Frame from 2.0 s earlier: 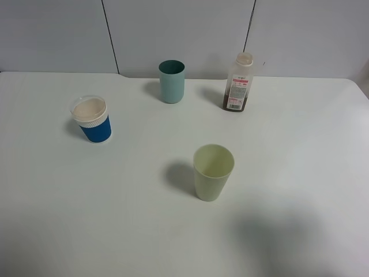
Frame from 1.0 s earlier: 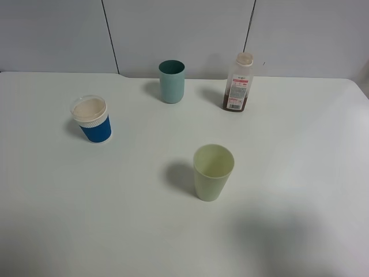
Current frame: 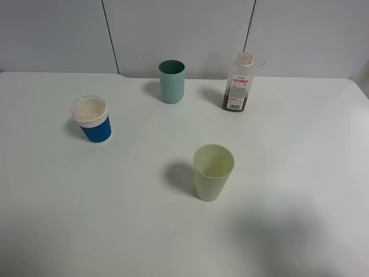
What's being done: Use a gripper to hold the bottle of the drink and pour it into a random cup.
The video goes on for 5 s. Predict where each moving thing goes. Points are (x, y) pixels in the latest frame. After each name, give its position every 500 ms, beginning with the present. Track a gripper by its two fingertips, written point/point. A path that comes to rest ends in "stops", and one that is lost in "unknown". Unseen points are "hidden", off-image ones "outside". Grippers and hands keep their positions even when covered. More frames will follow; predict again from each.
black robot gripper: outside outside outside outside outside (324, 114)/(324, 107) (302, 113)/(302, 107) (276, 123)/(277, 118) (265, 115)/(267, 111) stops

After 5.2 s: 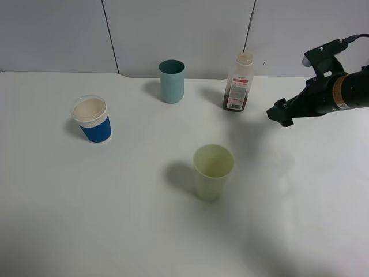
black robot gripper: (268, 115)/(268, 110) (264, 114)/(265, 110) (254, 111)/(258, 106) (243, 104)/(254, 91) (234, 102)/(251, 80) (227, 91)/(244, 72) (225, 91)/(241, 73) (225, 94)/(241, 74) (224, 94)/(239, 76) (223, 92)/(238, 78) (219, 88)/(235, 76)

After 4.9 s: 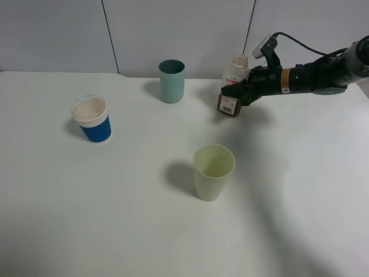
clear drink bottle with red-and-white label: (234, 87) (222, 69) (210, 51) (208, 41) (217, 36) (220, 29) (221, 29) (229, 35) (234, 40) (224, 42) (216, 42)
black robot gripper: (221, 91)/(236, 79) (208, 75)/(225, 62) (195, 59)/(214, 45) (193, 48)/(212, 35) (199, 42)/(220, 32) (194, 38)/(221, 29) (191, 41)/(223, 30) (200, 49)/(232, 33) (206, 55)/(237, 36) (196, 59)/(228, 36) (189, 62)/(221, 35)

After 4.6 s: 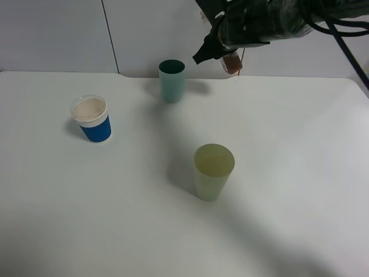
clear drink bottle with red-and-white label: (221, 43) (214, 42) (210, 43) (208, 44) (208, 43) (205, 46) (203, 47) (203, 43) (203, 40) (204, 38) (204, 36)
black robot gripper: (194, 59)/(225, 36) (188, 63)/(219, 34) (185, 68)/(214, 32) (185, 71)/(213, 32) (187, 70)/(211, 27) (186, 76)/(209, 29) (186, 80)/(206, 29) (189, 79)/(204, 23) (193, 78)/(202, 20) (197, 78)/(200, 16) (201, 77)/(198, 15)

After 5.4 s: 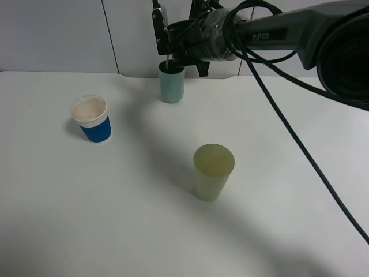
clear drink bottle with red-and-white label: (204, 35) (205, 34) (205, 33) (206, 32) (206, 31) (206, 30) (206, 30) (206, 29) (206, 28) (204, 28) (203, 26)
black robot gripper: (204, 76)/(197, 13) (205, 76)/(198, 12) (207, 75)/(199, 12) (208, 74)/(199, 11) (210, 73)/(198, 10) (210, 71)/(197, 9) (211, 71)/(197, 9) (212, 70)/(198, 8) (212, 69)/(197, 8) (209, 68)/(194, 8) (209, 66)/(192, 6)

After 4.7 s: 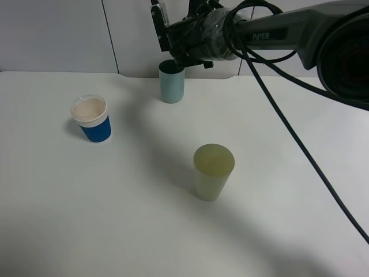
clear drink bottle with red-and-white label: (204, 27) (202, 25) (201, 23) (200, 21) (198, 19) (198, 18) (197, 17) (196, 17) (195, 16) (194, 16) (201, 24)
black robot gripper: (209, 68)/(194, 7) (208, 65)/(191, 6) (208, 62)/(189, 5) (208, 60)/(187, 4) (208, 57)/(184, 2) (208, 56)/(183, 2) (209, 54)/(181, 2) (209, 53)/(180, 2) (210, 51)/(178, 2) (210, 50)/(177, 2) (200, 59)/(194, 3)

